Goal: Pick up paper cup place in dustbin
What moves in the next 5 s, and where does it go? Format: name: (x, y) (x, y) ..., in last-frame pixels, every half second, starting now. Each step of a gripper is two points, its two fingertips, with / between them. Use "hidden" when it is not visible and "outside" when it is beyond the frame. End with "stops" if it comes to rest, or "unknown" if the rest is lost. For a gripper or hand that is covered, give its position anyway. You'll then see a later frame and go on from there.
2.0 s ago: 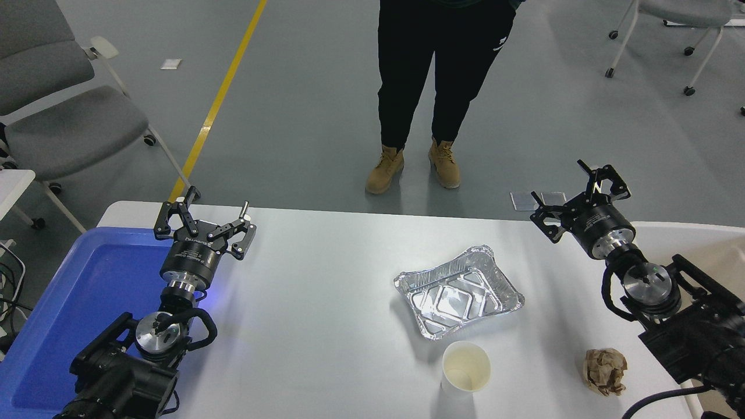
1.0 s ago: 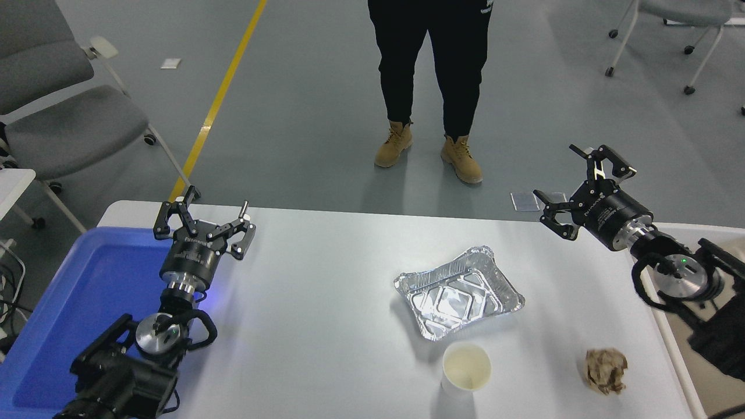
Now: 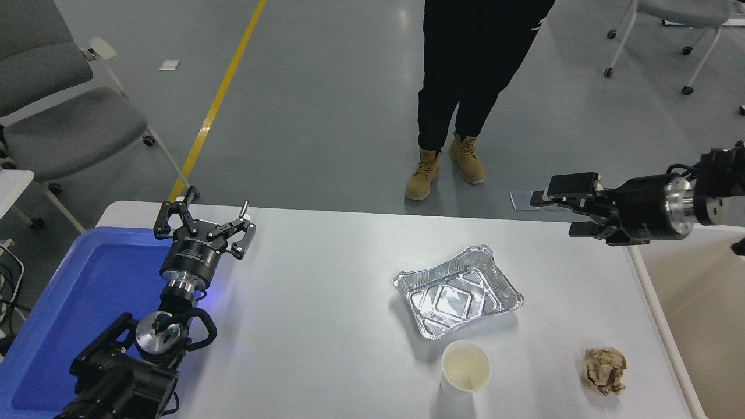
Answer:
robot's right gripper: (539, 199)/(574, 229) (548, 223)/(607, 220) (548, 201)/(616, 193) (516, 218)/(585, 211) (498, 241)/(564, 236) (493, 284)/(552, 282) (487, 329)/(540, 329) (478, 347)/(527, 349) (471, 360)/(519, 361) (479, 370)/(514, 369) (489, 376)/(489, 376)

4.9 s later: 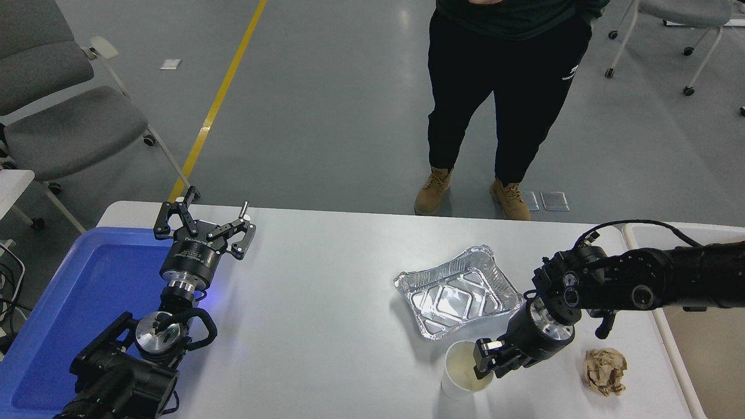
white paper cup: (464, 371) (486, 358) (526, 316) (576, 234) (703, 118) hidden hidden (734, 300) hidden hidden hidden
robot's right gripper: (490, 376)/(490, 376) (496, 367)/(496, 367) (538, 327)/(538, 327) (591, 242)/(591, 242) (741, 117)/(741, 117) outside outside (744, 317)/(744, 317) (744, 317)/(733, 363) outside/(738, 317) (718, 161)/(726, 208)

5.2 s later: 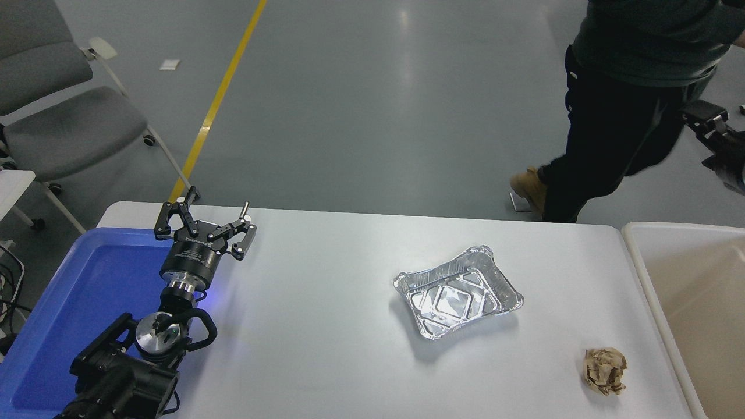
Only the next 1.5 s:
robot's right gripper: (687, 123)/(709, 166) (603, 121)/(652, 137) (521, 177)/(575, 173) (498, 232)/(556, 226)

